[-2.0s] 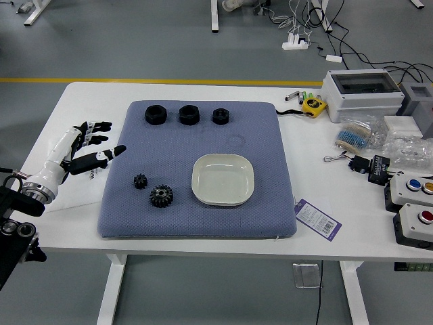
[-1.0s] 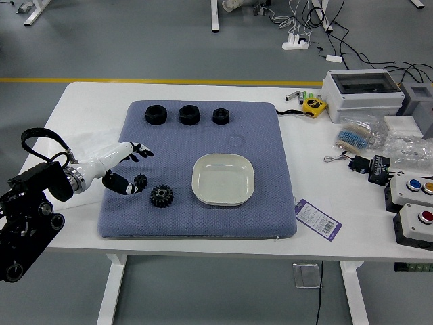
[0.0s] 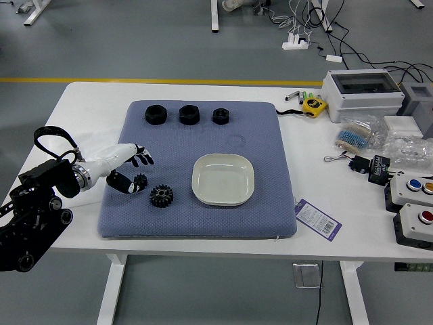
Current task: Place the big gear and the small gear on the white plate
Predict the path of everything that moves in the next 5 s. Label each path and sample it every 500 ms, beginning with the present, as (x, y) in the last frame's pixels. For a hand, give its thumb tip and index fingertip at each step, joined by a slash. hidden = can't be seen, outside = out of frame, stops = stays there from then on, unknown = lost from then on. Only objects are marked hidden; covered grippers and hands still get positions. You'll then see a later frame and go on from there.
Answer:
small black gear: (141, 181) (141, 181) (143, 181) (143, 178) (135, 177) (132, 177) (132, 177) (132, 177) (131, 177) (133, 175) (149, 168)
white and black robot hand: (139, 188)/(153, 163) (139, 189)/(150, 168) (138, 188)/(147, 172) (138, 184)/(147, 169) (135, 179)/(144, 163) (140, 172)/(147, 158) (137, 184)/(147, 160) (133, 185)/(144, 163) (130, 185)/(140, 168) (131, 183)/(141, 168) (148, 176)/(157, 160)

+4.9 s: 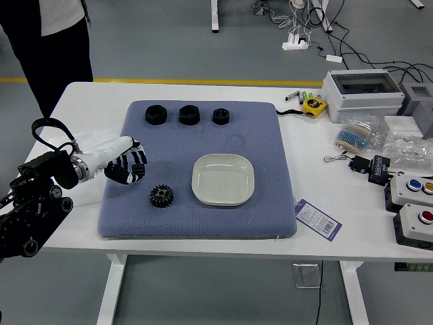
small black gear: (138, 170) (194, 158) (223, 175) (221, 179) stops
white and black robot hand: (137, 178)/(145, 163) (194, 167)/(202, 150) (224, 183)/(233, 168) (228, 182)/(231, 154) (223, 167)/(221, 132) (204, 168)/(201, 136) (180, 194)/(179, 164) (167, 209)/(171, 178) (167, 214)/(175, 185) (167, 211)/(175, 193) (164, 210)/(171, 196)

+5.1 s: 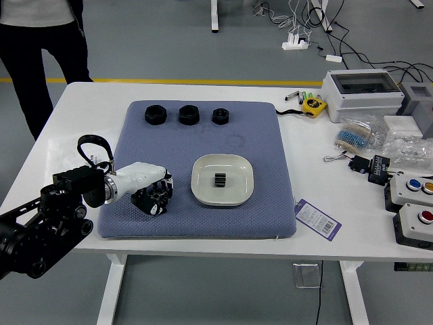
small black gear: (220, 180) (220, 180) (220, 180) (220, 180) (220, 181) (215, 185) stops
big black gear: (158, 198) (158, 191) (202, 177) (219, 173) (218, 177) (206, 189) (205, 193) stops
white and black robot hand: (163, 210)/(170, 196) (164, 202)/(170, 189) (206, 189)/(216, 174) (224, 186)/(234, 169) (224, 190)/(234, 172) (220, 195)/(235, 169) (233, 180)/(239, 143) (217, 138)/(213, 111) (151, 113)/(154, 99) (91, 127)/(109, 109) (71, 137)/(91, 117)

